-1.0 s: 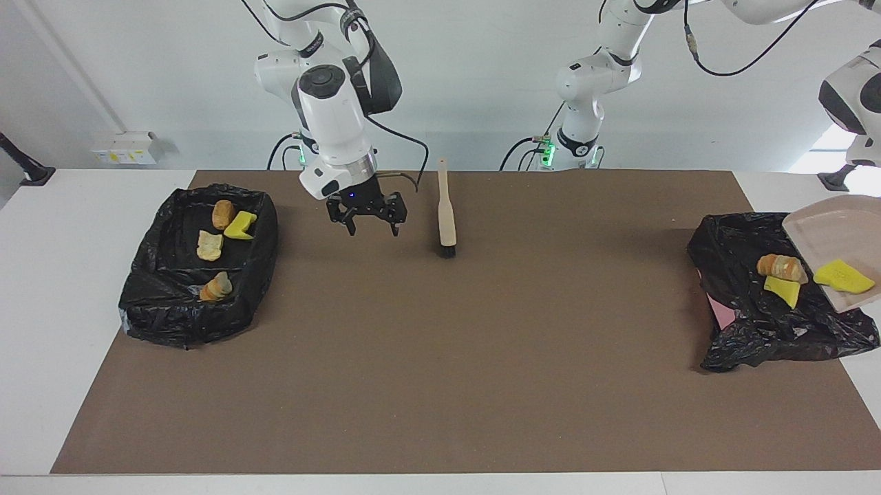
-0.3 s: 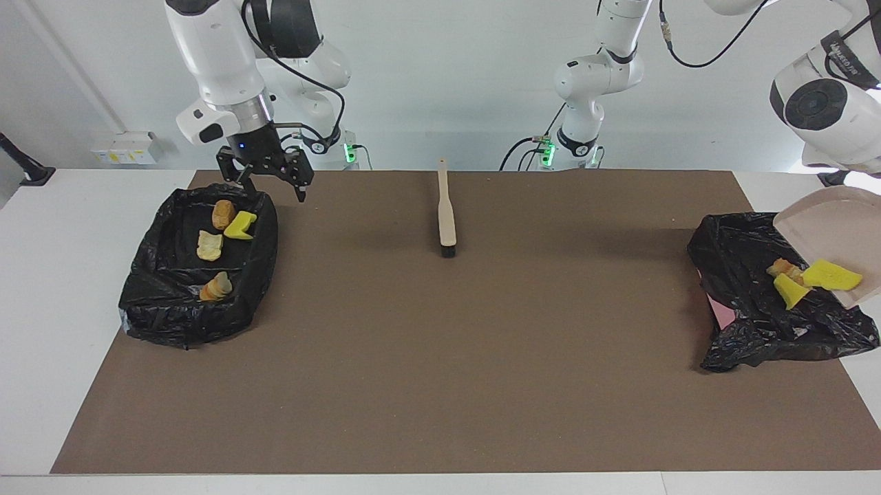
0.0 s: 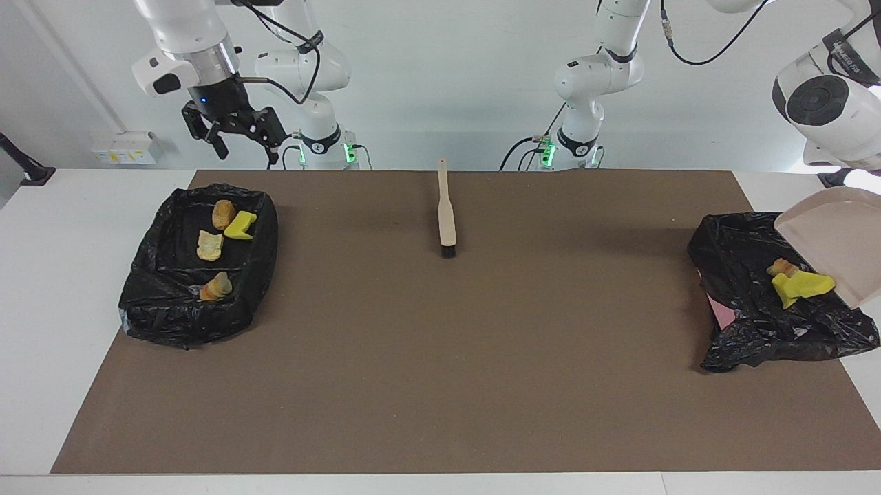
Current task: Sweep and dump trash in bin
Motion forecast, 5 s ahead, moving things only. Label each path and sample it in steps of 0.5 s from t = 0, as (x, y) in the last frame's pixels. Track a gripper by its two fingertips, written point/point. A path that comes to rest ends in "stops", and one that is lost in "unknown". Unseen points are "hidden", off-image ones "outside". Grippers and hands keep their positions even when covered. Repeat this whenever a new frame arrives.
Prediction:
beige dustpan: (843, 241) (852, 231) (825, 223) (765, 219) (682, 233) (626, 244) (569, 266) (515, 303) (484, 331) (475, 345) (467, 349)
robot's left gripper: outside outside outside (820, 149)/(837, 157) (705, 163)/(722, 167) (627, 172)/(643, 173) (578, 196)/(594, 199) (522, 235)/(536, 238) (484, 269)/(497, 271) (466, 285)/(480, 285) (453, 283)/(490, 284)
robot's right gripper: (227, 156)/(273, 161) (206, 127)/(252, 133) (189, 128)/(236, 132) (189, 128)/(237, 131) (186, 130)/(236, 131) (180, 132)/(230, 133) stops

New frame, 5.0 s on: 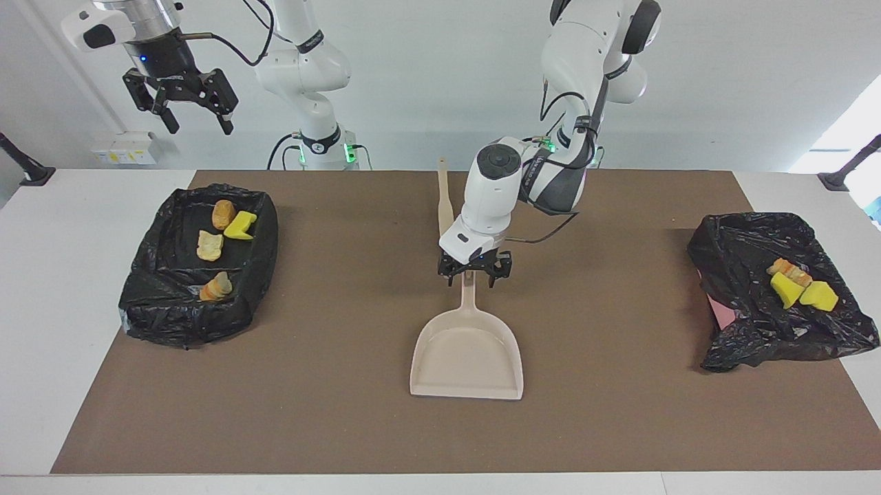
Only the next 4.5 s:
robot's left gripper: (453, 284)/(489, 285) (487, 285)/(528, 283) (568, 286)/(609, 280) (641, 269)/(685, 266) (688, 241)/(734, 239) (683, 219)/(729, 218) (681, 189)/(728, 190) (685, 180)/(732, 180) stops

